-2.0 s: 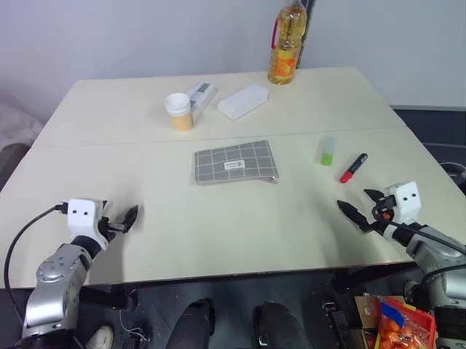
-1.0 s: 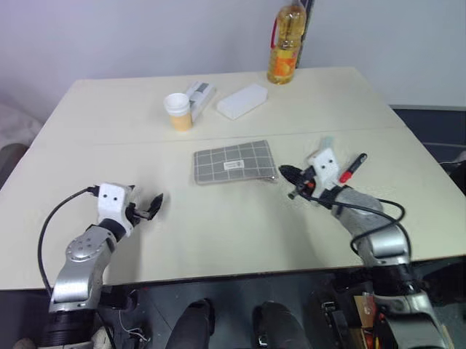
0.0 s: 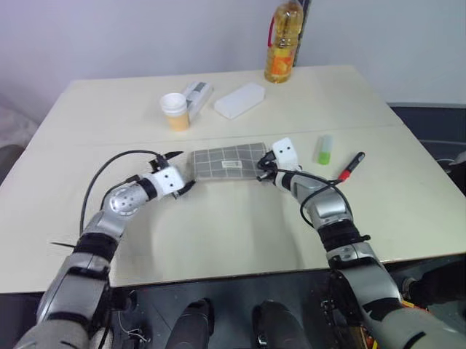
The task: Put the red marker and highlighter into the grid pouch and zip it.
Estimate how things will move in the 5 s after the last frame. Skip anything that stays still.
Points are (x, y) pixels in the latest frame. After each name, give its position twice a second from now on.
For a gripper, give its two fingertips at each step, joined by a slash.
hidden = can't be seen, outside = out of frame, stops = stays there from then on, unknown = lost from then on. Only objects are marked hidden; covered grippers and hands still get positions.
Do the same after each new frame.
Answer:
gray grid pouch: (230, 162) (231, 161) (227, 162) (216, 171) (216, 169) (220, 167) (222, 164) (222, 162) (224, 164) (239, 178) (233, 163)
left gripper: (183, 152)/(195, 181) (201, 165)/(200, 178) (197, 169)/(195, 176) (182, 186)/(182, 192) (181, 187)/(182, 192) (184, 184)/(186, 189) (185, 182)/(187, 187) (185, 181)/(187, 186) (188, 179)/(191, 185) (198, 174)/(201, 180) (196, 176)/(199, 181)
right gripper: (257, 164)/(261, 159) (258, 167)/(262, 161) (258, 169)/(264, 163) (255, 184)/(272, 171) (254, 182)/(263, 175) (252, 180)/(256, 177) (252, 179)/(263, 173) (256, 170)/(258, 169) (228, 179)/(231, 177) (191, 190)/(194, 188) (215, 196)/(228, 181)

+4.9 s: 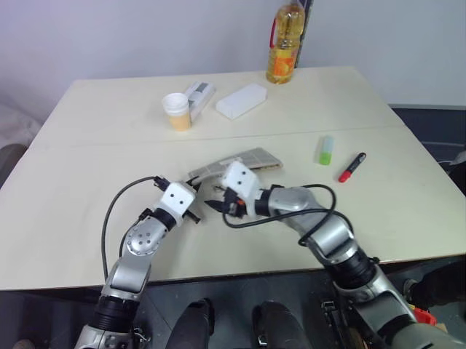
gray grid pouch: (236, 164) (221, 159) (224, 161) (225, 161) (221, 158) (221, 156) (229, 162) (236, 169) (243, 175) (241, 175) (237, 167)
green highlighter: (327, 151) (327, 151) (327, 151) (321, 151) (296, 159) (279, 166) (275, 173) (272, 179) (264, 186) hidden hidden
left gripper: (199, 177)/(202, 182) (184, 172)/(188, 177) (191, 175)/(194, 181) (193, 176)/(196, 182) (186, 173)/(191, 177) (183, 172)/(188, 175) (190, 176)/(194, 180) (197, 180)/(200, 185) (204, 185)/(206, 191) (201, 184)/(203, 189) (200, 178)/(203, 183)
right gripper: (204, 201)/(216, 188) (257, 173)/(278, 153) (294, 164)/(310, 148) (314, 160)/(325, 148) (296, 170)/(307, 159) (283, 180)/(292, 169) (279, 185)/(287, 173) (275, 189)/(281, 176) (266, 196)/(269, 180) (285, 183)/(301, 159) (329, 171)/(344, 152)

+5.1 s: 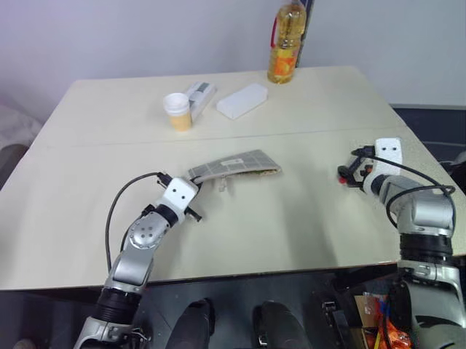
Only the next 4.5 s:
gray grid pouch: (236, 165) (233, 162) (231, 160) (234, 161) (244, 167) (252, 162) (253, 161) (255, 159) (246, 159) (233, 156)
red and black marker: (353, 168) (322, 172) (291, 175) (276, 177) (263, 177) (255, 166) (254, 164) (255, 161) (249, 162) hidden
left gripper: (199, 177)/(203, 182) (196, 174)/(201, 178) (193, 171)/(198, 175) (197, 172)/(201, 176) (208, 177)/(212, 181) (209, 175)/(214, 179) (211, 167)/(217, 170) (214, 163)/(219, 166) (205, 160)/(210, 165) (190, 162)/(195, 167)
right gripper: (339, 169)/(352, 152) (316, 176)/(327, 162) (294, 182)/(301, 172) (279, 183)/(283, 175) (258, 180)/(260, 174) (261, 185)/(266, 161) (241, 188)/(255, 171) (231, 171)/(238, 165) (247, 165)/(251, 164) (284, 155)/(286, 153)

